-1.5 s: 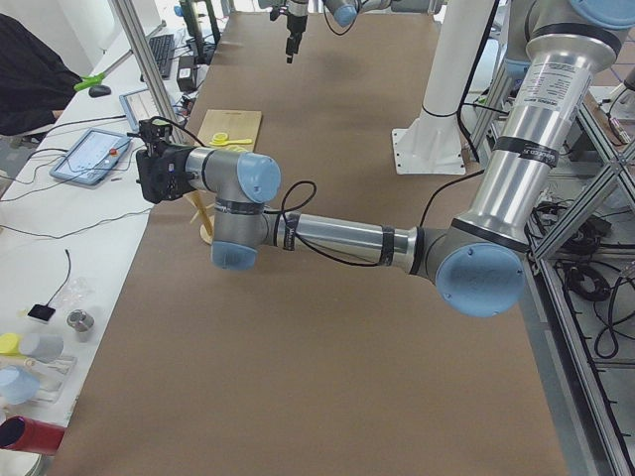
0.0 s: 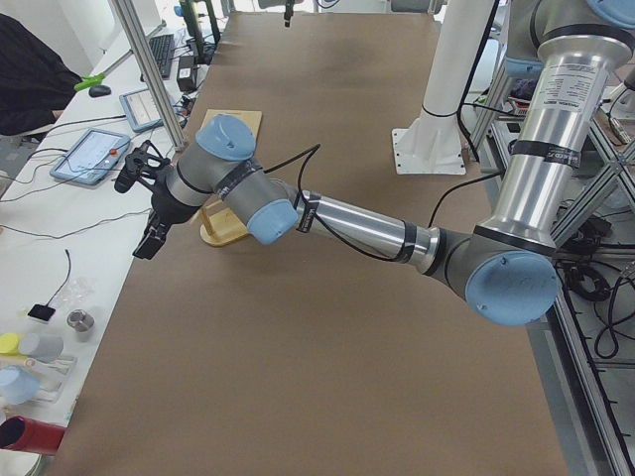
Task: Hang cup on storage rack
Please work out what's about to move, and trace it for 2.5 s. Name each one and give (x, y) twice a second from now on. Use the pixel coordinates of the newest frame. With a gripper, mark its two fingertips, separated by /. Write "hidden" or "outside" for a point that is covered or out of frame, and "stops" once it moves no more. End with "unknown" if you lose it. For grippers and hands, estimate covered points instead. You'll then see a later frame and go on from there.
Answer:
robot's left gripper: (136, 254)/(150, 221) (170, 286)/(186, 253) (199, 313)/(214, 280) (227, 328)/(237, 292) (236, 348)/(242, 311) (236, 348)/(242, 311)
robot's right gripper: (286, 27)/(290, 16) (289, 11)/(291, 0) (300, 3)/outside (305, 0)/outside stops

